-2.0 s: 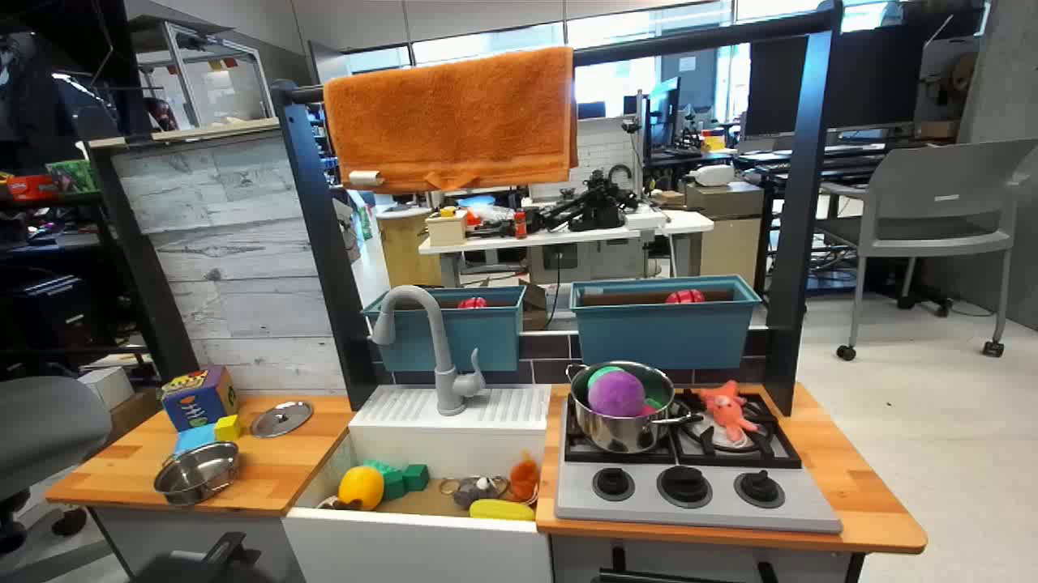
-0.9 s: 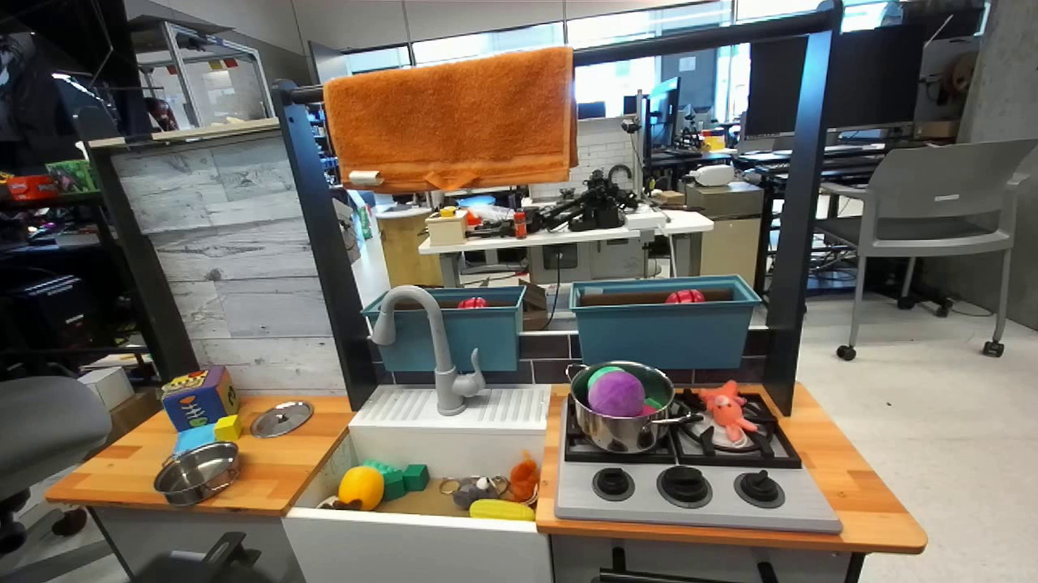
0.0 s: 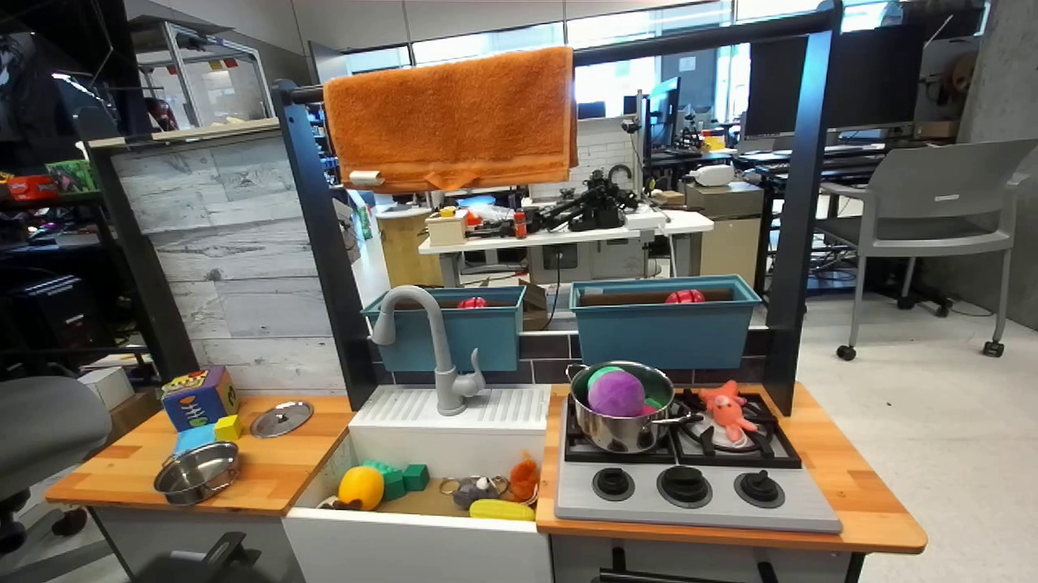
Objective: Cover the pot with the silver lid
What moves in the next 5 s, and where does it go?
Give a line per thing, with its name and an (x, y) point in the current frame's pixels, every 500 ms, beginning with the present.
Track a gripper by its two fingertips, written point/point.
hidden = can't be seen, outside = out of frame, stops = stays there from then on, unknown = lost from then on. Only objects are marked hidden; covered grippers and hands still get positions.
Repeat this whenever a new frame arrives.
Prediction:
gripper: outside outside (108, 251)/(54, 222) (166, 234)/(110, 218) (241, 265)/(193, 259) (257, 297)/(211, 292) (259, 340)/(209, 336) (267, 388)/(219, 383) (290, 397)/(242, 394) (296, 396)/(249, 394) (297, 404)/(252, 402)

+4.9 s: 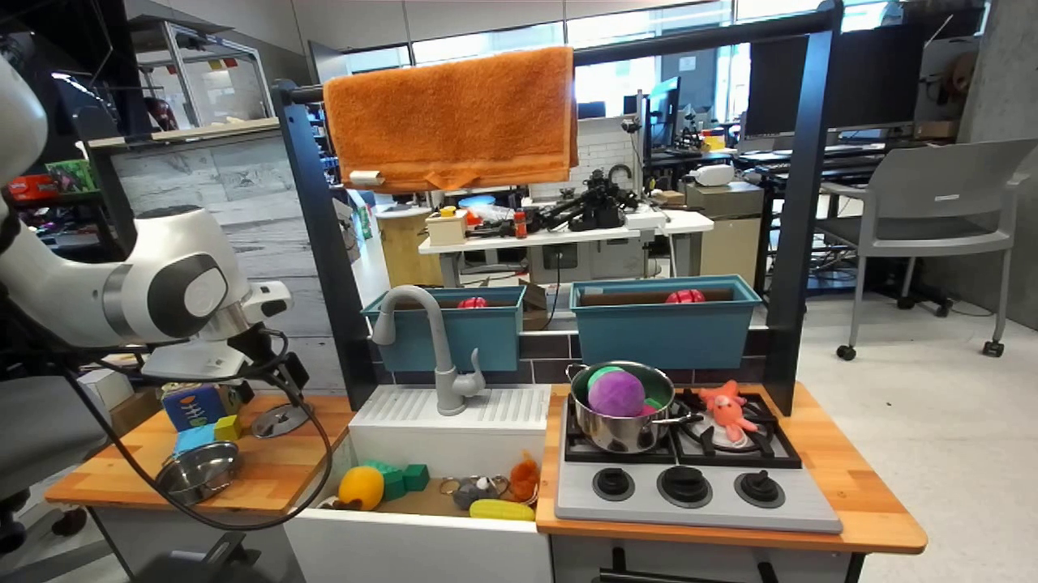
gripper: (297, 403)/(251, 401) (305, 405)/(260, 403) (304, 406)/(270, 404) (306, 409)/(264, 406) (304, 415)/(272, 412) (291, 411)/(284, 410) (288, 410)/(287, 410) (294, 417)/(271, 413) (289, 426)/(252, 420) (294, 417)/(257, 411) (302, 423)/(266, 417)

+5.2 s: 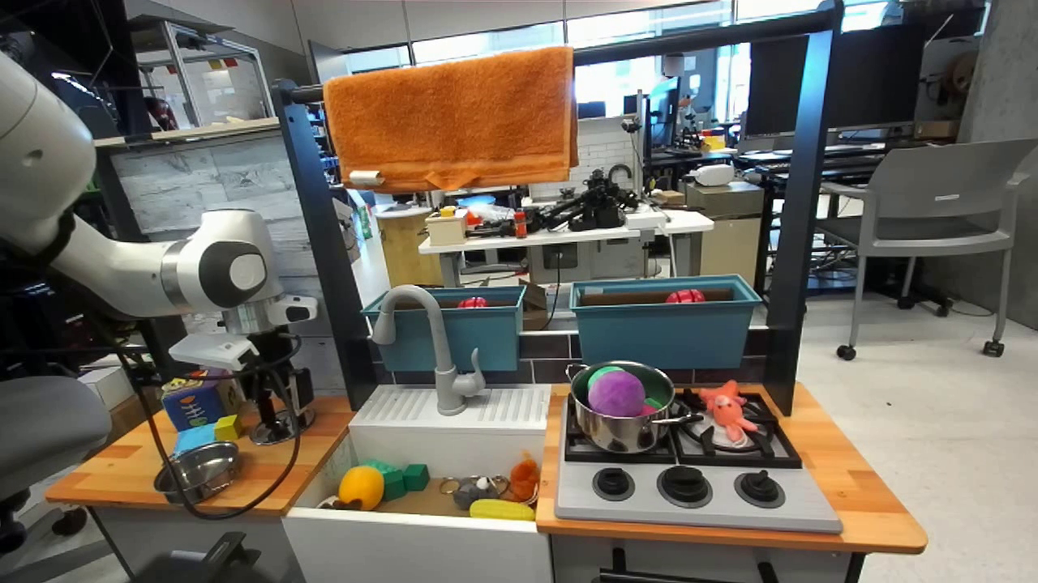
silver lid: (282, 426) (285, 420) (289, 415) (255, 407) (220, 408) (180, 466) (170, 465) (174, 465) (188, 468) (200, 468) (201, 467)
gripper: (300, 427)/(271, 422) (292, 421)/(283, 419) (294, 411)/(286, 410) (271, 380)/(263, 378) (222, 405)/(213, 402) (192, 462)/(181, 461) (182, 453)/(169, 454) (179, 454)/(166, 455) (203, 461)/(189, 464) (212, 458)/(198, 463) (210, 455)/(196, 460)

